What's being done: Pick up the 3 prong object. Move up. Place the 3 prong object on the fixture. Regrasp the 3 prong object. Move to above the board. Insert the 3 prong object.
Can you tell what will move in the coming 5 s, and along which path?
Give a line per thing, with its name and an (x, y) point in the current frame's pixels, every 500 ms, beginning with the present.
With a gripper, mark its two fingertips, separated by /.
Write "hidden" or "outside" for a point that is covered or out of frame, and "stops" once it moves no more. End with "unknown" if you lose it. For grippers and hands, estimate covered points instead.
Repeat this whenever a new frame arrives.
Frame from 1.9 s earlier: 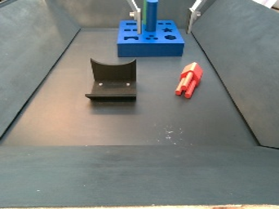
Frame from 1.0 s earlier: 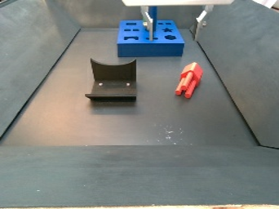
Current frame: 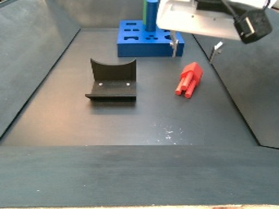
red three-prong object: (190, 79) (190, 79) (191, 80) (192, 80) (192, 80) (193, 76) (194, 67) (196, 58) (199, 47) (203, 31) (208, 16)
gripper: (176, 56)/(207, 62) (179, 66)/(208, 73) (180, 73)/(208, 81) (187, 78)/(199, 82) (188, 78)/(200, 82) (186, 74)/(198, 78) (189, 65)/(202, 69) (191, 57)/(204, 61) (193, 47)/(207, 50) (196, 34)/(211, 38) (200, 20)/(215, 23)

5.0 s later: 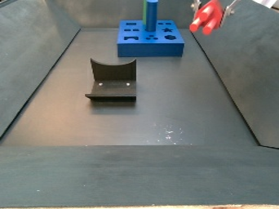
red three-prong object: (208, 16) (204, 23) (195, 30) (180, 32) (164, 31) (147, 26) (131, 24) (119, 33) (115, 53) (114, 65) (114, 71)
gripper: (200, 20)/(215, 23) (194, 27)/(210, 28) (182, 35)/(197, 36) (169, 40)/(185, 40) (152, 31)/(168, 32) (136, 22)/(152, 23) (120, 19)/(137, 19) (107, 19)/(123, 19) (105, 41)/(121, 40) (106, 61)/(120, 61) (106, 62)/(120, 62)

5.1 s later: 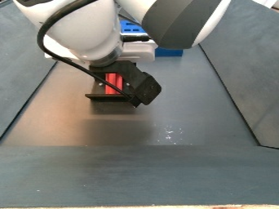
gripper: (100, 63)/(125, 63) (93, 46)/(126, 46) (89, 23)/(126, 23) (91, 5)/(127, 3) (91, 8)/(128, 4) (91, 9)/(128, 6) (91, 8)/(129, 6) (92, 7)/(131, 5) (91, 6)/(130, 3) (95, 22)/(132, 18) (98, 48)/(133, 45)

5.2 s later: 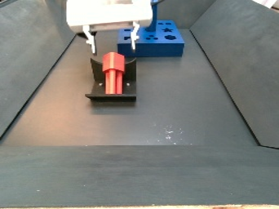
red three-prong object: (114, 72) (114, 72) (114, 72) (104, 60) (91, 36) (77, 15) (65, 1) hidden hidden hidden hidden
gripper: (99, 57)/(132, 54) (100, 71)/(131, 68) (105, 71)/(125, 69) (96, 58)/(112, 57) (82, 36)/(101, 34) (65, 5)/(87, 2) outside outside outside outside outside

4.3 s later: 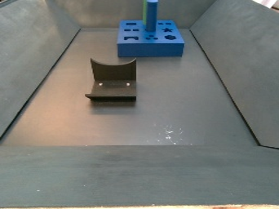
red three-prong object: hidden hidden hidden hidden (154, 0) (156, 1) (157, 7) (156, 10) (156, 13) (154, 16) (153, 21)
gripper: outside outside outside outside outside outside (151, 1)/(162, 1) (151, 4)/(161, 6) (153, 7)/(160, 10) (153, 11)/(158, 14) (150, 16)/(156, 19)

